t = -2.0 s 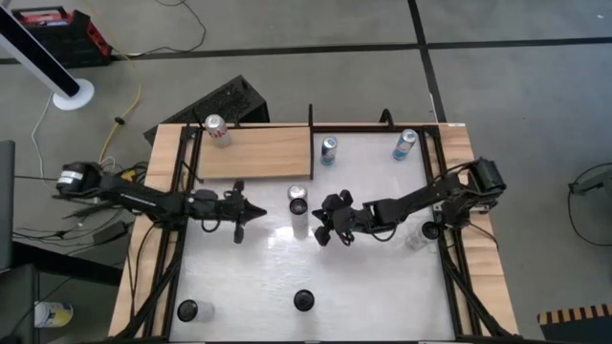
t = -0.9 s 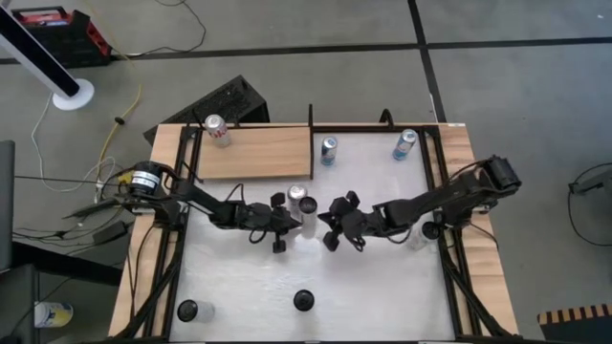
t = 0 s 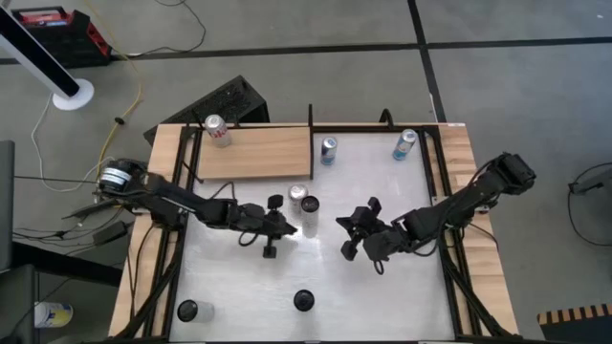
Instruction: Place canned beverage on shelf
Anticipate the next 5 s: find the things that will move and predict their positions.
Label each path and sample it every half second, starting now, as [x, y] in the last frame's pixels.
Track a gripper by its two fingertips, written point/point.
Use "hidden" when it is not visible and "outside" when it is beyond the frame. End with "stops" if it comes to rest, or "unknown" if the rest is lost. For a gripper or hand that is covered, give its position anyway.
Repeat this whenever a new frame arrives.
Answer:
silver soda can: [298, 202] [298, 202] [298, 202] [298, 202] [298, 202] [298, 202] [298, 201] [272, 176] [257, 161] stops
robot's left gripper: [298, 230]/[298, 230] [289, 215]/[289, 215] [290, 187]/[289, 203] [293, 178]/[293, 203] [301, 178]/[300, 201] [302, 183]/[300, 205] [301, 183]/[301, 199] [273, 159]/[277, 176] [255, 144]/[262, 158] [252, 141]/[263, 160] [244, 129]/[258, 149]

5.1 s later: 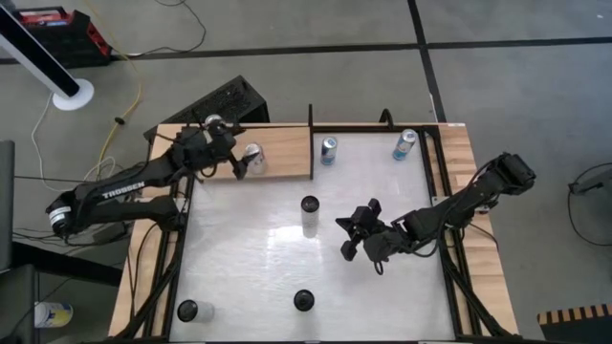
silver soda can: [255, 159] [254, 159] [252, 159] [251, 160] [241, 160] [234, 160] [229, 160] [225, 160] [222, 161] [220, 161] [217, 161]
robot's left gripper: [247, 130]/[259, 151] [265, 136]/[269, 146] [274, 145]/[274, 145] [263, 151]/[263, 151] [253, 151]/[253, 151] [246, 154]/[246, 154] [240, 155]/[240, 155] [233, 153]/[233, 153] [242, 153]/[242, 153] [235, 156]/[235, 156] [229, 154]/[229, 154]

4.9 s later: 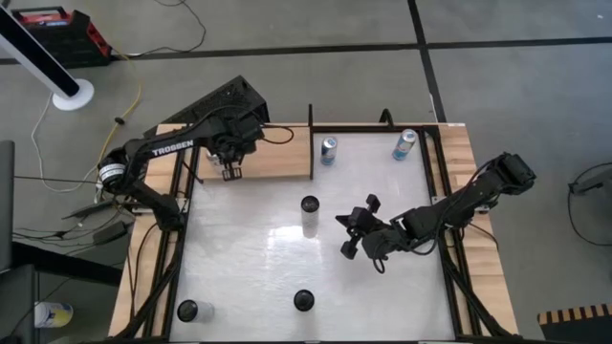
robot's left gripper: [229, 154]/[229, 154] [225, 154]/[225, 154] [223, 155]/[223, 155] [224, 155]/[224, 155] [250, 175]/[250, 175] [263, 215]/[263, 215] [265, 214]/[265, 214] [262, 216]/[260, 222] [260, 214]/[259, 221] [255, 213]/[254, 220] [228, 180]/[227, 188]
robot's right gripper: [336, 218]/[336, 218] [336, 218]/[336, 218] [336, 218]/[336, 218] [336, 218]/[336, 218] [336, 218]/[336, 218] [333, 217]/[334, 217] [338, 180]/[339, 179] [348, 190]/[349, 187] [343, 228]/[344, 224] [337, 215]/[339, 212] [331, 149]/[336, 142]

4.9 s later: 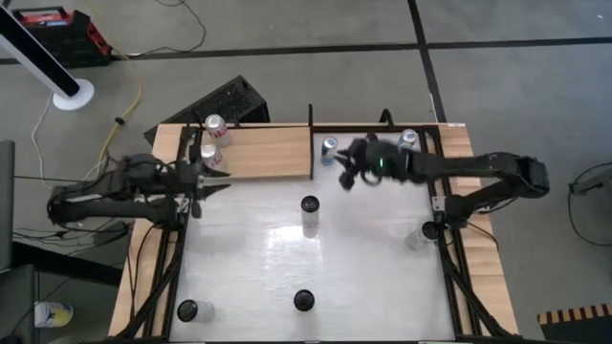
slim blue can: [328, 151] [328, 151] [328, 151] [328, 151] [328, 151] [328, 151] [328, 151] [328, 151] [326, 150] [319, 146] [311, 141]
robot's left gripper: [231, 176]/[232, 184] [227, 188]/[226, 195] stops
robot's right gripper: [333, 156]/[336, 151] [323, 141]/[332, 129] [322, 146]/[331, 133] [320, 147]/[329, 134] [321, 144]/[329, 130] [324, 148]/[332, 133] [321, 146]/[331, 131] [321, 147]/[332, 131] [321, 150]/[331, 135] [328, 143]/[336, 132] [329, 132]/[338, 117]

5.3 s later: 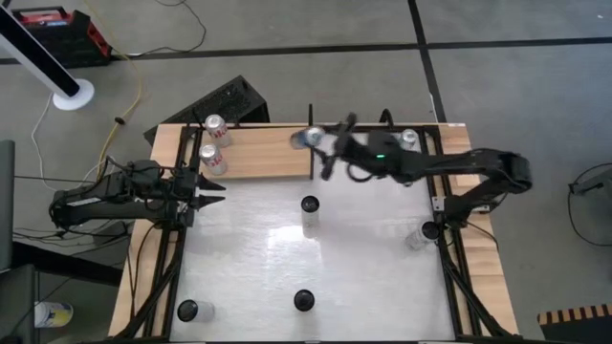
slim blue can: [306, 139] [263, 149] [256, 157] stops
robot's left gripper: [226, 190]/[226, 197] [226, 192]/[225, 199] [226, 192]/[225, 199] [226, 192]/[225, 199] [226, 192]/[225, 199] [226, 192]/[225, 199] [226, 195]/[225, 202] [226, 192]/[225, 199] [245, 184]/[246, 191] [265, 178]/[265, 179] [269, 174]/[269, 174]
robot's right gripper: [303, 144]/[311, 127] [251, 150]/[256, 136] [249, 158]/[254, 144] [249, 161]/[258, 141] [255, 156]/[262, 135] [292, 155]/[300, 132] [328, 164]/[338, 144] [348, 169]/[361, 150] [359, 155]/[376, 139] [354, 160]/[370, 142] [354, 159]/[370, 142]

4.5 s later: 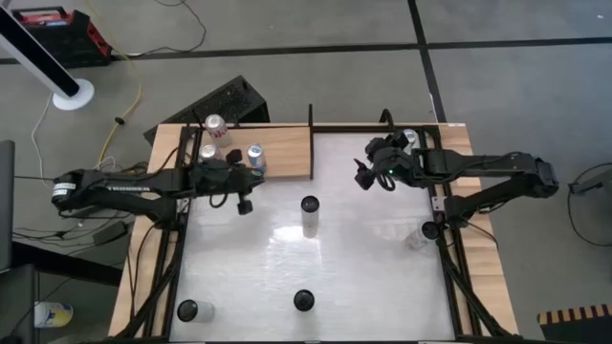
slim blue can: [257, 160] [257, 159] [257, 158] [254, 152] [250, 146] [248, 141] [246, 138] stops
robot's left gripper: [265, 178]/[265, 179] [269, 174]/[269, 174] [268, 167]/[268, 167] [263, 159]/[263, 159] [260, 151]/[260, 151] [256, 146]/[256, 146] [256, 142]/[256, 142] [253, 139]/[253, 139] [254, 135]/[254, 135] [257, 136]/[257, 136] [247, 140]/[247, 140]

